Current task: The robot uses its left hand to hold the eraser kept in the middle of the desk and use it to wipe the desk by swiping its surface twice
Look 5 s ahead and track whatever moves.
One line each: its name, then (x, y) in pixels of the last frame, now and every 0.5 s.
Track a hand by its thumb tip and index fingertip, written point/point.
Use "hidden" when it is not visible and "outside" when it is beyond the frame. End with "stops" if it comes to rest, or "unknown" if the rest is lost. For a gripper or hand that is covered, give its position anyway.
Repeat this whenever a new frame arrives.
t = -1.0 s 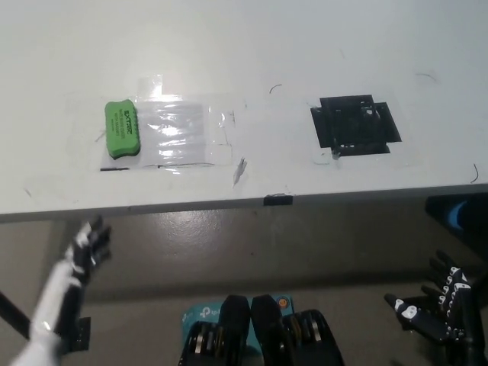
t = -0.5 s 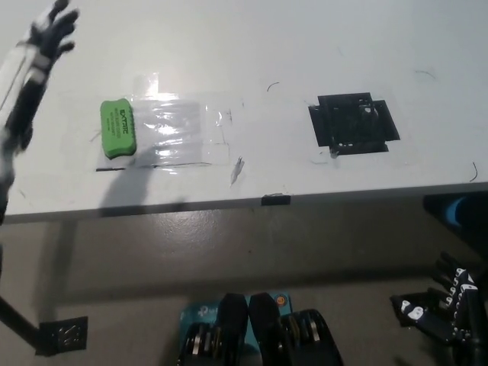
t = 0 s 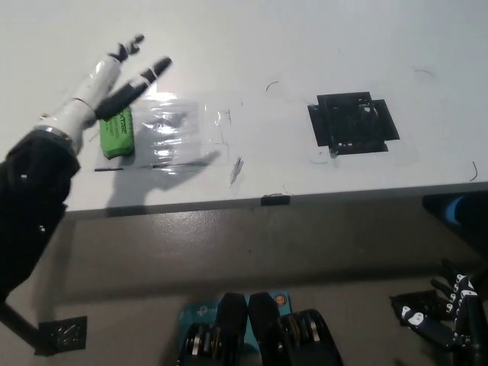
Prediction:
green eraser: (117, 128) (117, 128) (117, 128) (117, 128) (117, 128) (117, 128) (117, 128) (121, 128) (126, 130) (176, 131) (267, 140)
left hand: (169, 59)/(142, 37) (194, 144)/(159, 111) (139, 148)/(107, 97) (118, 122)/(88, 57) (140, 116)/(108, 53) (169, 136)/(135, 88) (169, 156)/(135, 117) (177, 153)/(140, 117) (188, 151)/(145, 118) (242, 155)/(201, 123) (332, 175)/(292, 132)
right hand: (398, 309)/(443, 261) (398, 310)/(441, 263) (399, 311)/(441, 266) (403, 308)/(448, 263) (406, 308)/(452, 265) (405, 307)/(451, 263) (404, 303)/(449, 256) (405, 293)/(456, 249) (409, 287)/(460, 242) (408, 283)/(453, 241) (416, 276)/(463, 243)

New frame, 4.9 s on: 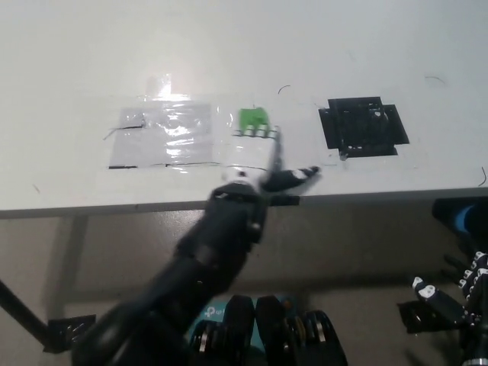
green eraser: (253, 137) (323, 153) (319, 153) (261, 140) (165, 132) (137, 136) (132, 136) (133, 137) (131, 137) (133, 137) (136, 137)
left hand: (319, 169)/(278, 128) (385, 201)/(348, 149) (381, 198)/(343, 148) (323, 165)/(284, 128) (226, 154)/(185, 120) (198, 158)/(155, 124) (192, 159)/(148, 125) (179, 127)/(136, 90) (173, 82)/(127, 39) (188, 196)/(156, 158) (171, 272)/(155, 249)
right hand: (413, 278)/(461, 240) (429, 265)/(473, 252) (429, 265)/(467, 257) (438, 269)/(483, 255) (443, 270)/(486, 256) (450, 272)/(486, 257) (453, 275)/(486, 259) (455, 278)/(486, 260) (456, 283)/(486, 264) (459, 283)/(486, 264) (457, 276)/(486, 258)

